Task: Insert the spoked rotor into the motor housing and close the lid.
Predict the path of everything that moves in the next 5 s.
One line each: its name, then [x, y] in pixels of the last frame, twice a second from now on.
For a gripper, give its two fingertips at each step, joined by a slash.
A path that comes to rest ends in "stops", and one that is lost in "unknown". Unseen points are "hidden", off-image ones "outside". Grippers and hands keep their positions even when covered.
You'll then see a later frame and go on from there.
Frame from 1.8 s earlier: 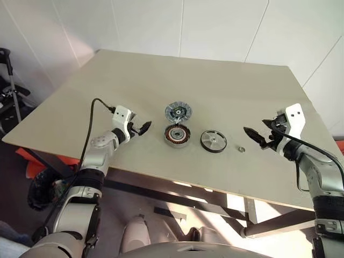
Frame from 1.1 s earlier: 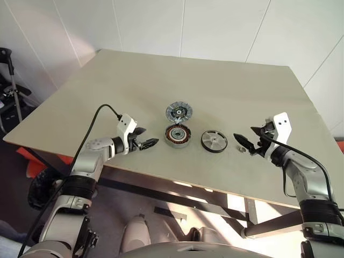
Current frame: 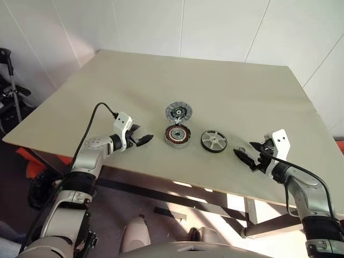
small metal ring: [242, 149] [241, 149] [241, 149] [237, 137] [217, 128] [193, 132] [183, 131] [175, 130] [176, 132] stops
left gripper: [154, 135]/[140, 126] [152, 133]/[138, 124] [149, 132]/[136, 123] [149, 130]/[135, 121] stops
right gripper: [233, 149]/[249, 142] [235, 149]/[246, 144] [237, 149]/[243, 146] [234, 138]/[239, 136] [214, 129]/[219, 126] [190, 133]/[195, 130] [181, 133]/[185, 129] [173, 132]/[177, 127] [173, 133]/[178, 128] [172, 134]/[181, 126] [170, 135]/[184, 124]

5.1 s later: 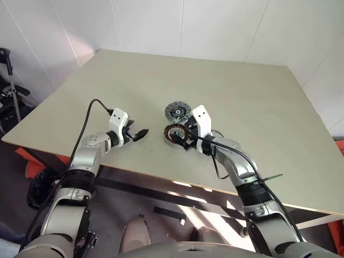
right gripper: [170, 135]/[184, 124] [173, 128]/[178, 124] [175, 129]/[178, 126] [175, 129]/[177, 126] [176, 130]/[178, 127] [172, 131]/[175, 129] [171, 132]/[174, 129] [174, 126]/[176, 123] [174, 132]/[176, 129] [173, 126]/[175, 124] [171, 128]/[173, 125]

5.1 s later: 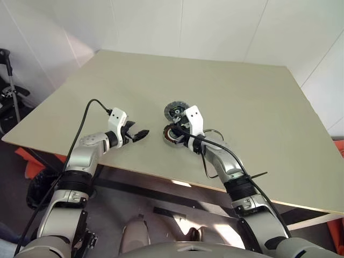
spoked rotor: [211, 140] [211, 140] [210, 141] [210, 141] [210, 141] [210, 141] [210, 141] [211, 141] [204, 133] [194, 128] [179, 131]
left gripper: [149, 130]/[135, 123] [149, 130]/[135, 122] [149, 130]/[135, 122] [149, 130]/[135, 122] [154, 133]/[141, 125] [156, 135]/[144, 127] [156, 137]/[144, 128] [155, 137]/[143, 128] stops
right gripper: [170, 128]/[173, 125] [174, 123]/[176, 120] [177, 118]/[179, 115] [180, 119]/[183, 117] [224, 118]/[229, 114] [231, 121]/[243, 118] [220, 141]/[229, 139] [211, 146]/[216, 146] [205, 140]/[209, 140] [195, 134]/[198, 134] [180, 136]/[183, 137]

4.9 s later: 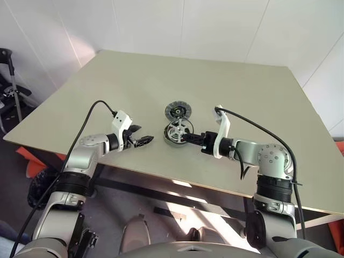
spoked rotor: [181, 131] [174, 132] [173, 133] [174, 132] [175, 132] [176, 133] [177, 133] [177, 135] [176, 139] stops
round grey motor lid: [178, 111] [178, 111] [178, 111] [178, 111] [178, 111] [180, 111] [180, 110] [176, 112] [171, 114] stops
right gripper: [182, 137]/[185, 137] [174, 134]/[177, 135] [175, 133]/[178, 134] [178, 131]/[181, 132] [181, 129]/[184, 131] [178, 125]/[185, 132] [177, 123]/[185, 132] [180, 121]/[188, 129] [189, 118]/[194, 123] [191, 128]/[196, 133] [181, 130]/[186, 136]

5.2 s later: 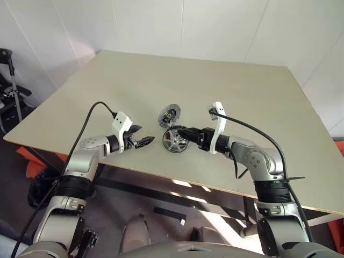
spoked rotor: [175, 140] [175, 140] [175, 138] [175, 134] [177, 133] [177, 133] [176, 132] [177, 133] stops
right gripper: [177, 131]/[182, 137] [178, 133]/[182, 138] [179, 135]/[182, 137] [181, 131]/[184, 133] [182, 130]/[185, 133] [182, 129]/[185, 132] [182, 129]/[184, 132] [182, 129]/[185, 132] [181, 124]/[188, 129] [183, 119]/[187, 124] [176, 127]/[179, 130]

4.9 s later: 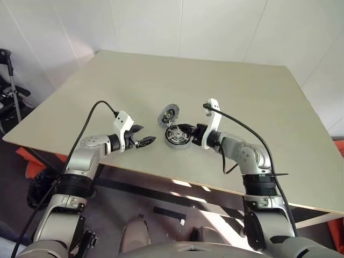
right gripper: [177, 126]/[180, 128] [174, 131]/[176, 134] [171, 128]/[175, 132] [178, 127]/[181, 130] [180, 132]/[185, 127] [179, 143]/[184, 132] [180, 148]/[186, 136] [183, 146]/[190, 133] [181, 147]/[189, 134] [179, 146]/[188, 133] [177, 145]/[186, 132]

